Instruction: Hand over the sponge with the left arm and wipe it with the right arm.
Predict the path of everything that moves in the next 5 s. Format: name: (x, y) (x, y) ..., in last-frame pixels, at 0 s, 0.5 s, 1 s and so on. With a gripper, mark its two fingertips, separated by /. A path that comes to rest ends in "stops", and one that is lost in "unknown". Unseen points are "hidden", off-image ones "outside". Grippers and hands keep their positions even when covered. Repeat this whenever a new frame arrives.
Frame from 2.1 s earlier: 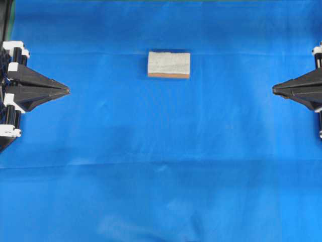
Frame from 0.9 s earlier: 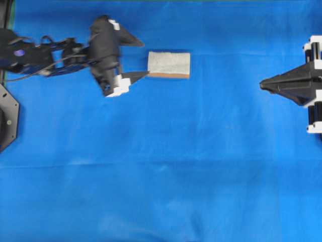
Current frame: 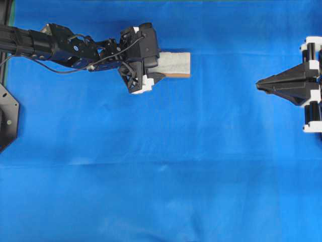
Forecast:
grey and orange sponge: (169, 65) (166, 63) (168, 86) (169, 108) (169, 117) (169, 116) (169, 115) (168, 114) (167, 114) (170, 115) (174, 116)
robot's left gripper: (158, 48)/(163, 78) (158, 56)/(161, 70) (160, 70)/(162, 87) (162, 107)/(163, 124) (162, 108)/(163, 126) (162, 108)/(163, 125) (162, 106)/(163, 122) (162, 106)/(163, 122) (162, 105)/(163, 121) (164, 102)/(165, 124) (146, 91)/(147, 124)
robot's right gripper: (262, 92)/(261, 80) (260, 92)/(260, 81) (250, 80)/(251, 69) (242, 77)/(244, 68) (237, 85)/(238, 75) (206, 122)/(205, 83) (186, 129)/(186, 91) (181, 131)/(181, 95) (178, 130)/(179, 96) (182, 120)/(182, 103) (198, 119)/(198, 102)

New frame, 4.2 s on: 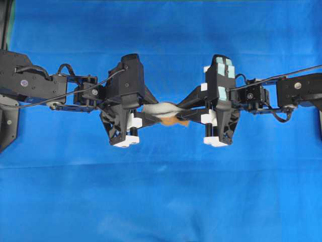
grey and orange sponge: (167, 114) (172, 115) (176, 116) (179, 119) (176, 124) (177, 102) (177, 97) (174, 119) (174, 122) (177, 97) (176, 98)
robot's left gripper: (163, 107)/(164, 121) (159, 96)/(161, 128) (135, 86)/(135, 121) stops
robot's right gripper: (179, 121)/(179, 104) (188, 120)/(188, 103) (199, 119)/(199, 102) (191, 126)/(191, 111) (186, 130)/(186, 116) (187, 105)/(189, 91) (189, 89)/(192, 76) (186, 134)/(187, 119) (187, 133)/(188, 119) (190, 88)/(193, 75) (187, 105)/(189, 91)

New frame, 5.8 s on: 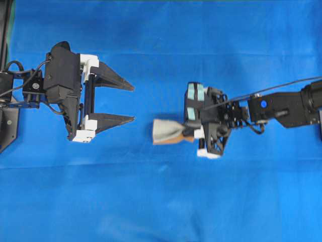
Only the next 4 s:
grey and orange sponge: (173, 132) (174, 117) (175, 102) stops
robot's left gripper: (133, 85)/(133, 121) (133, 86)/(133, 121) (133, 85)/(133, 120) (133, 85)/(133, 120) (133, 85)/(133, 120) (133, 85)/(133, 120) (120, 80)/(119, 117) (74, 75)/(70, 113) (40, 81)/(35, 117)
robot's right gripper: (185, 134)/(185, 120) (186, 104)/(188, 91) (186, 107)/(188, 93) (185, 115)/(190, 85) (185, 110)/(190, 78) (187, 112)/(191, 77) (204, 109)/(207, 70) (260, 101)/(263, 59) (289, 108)/(291, 68)

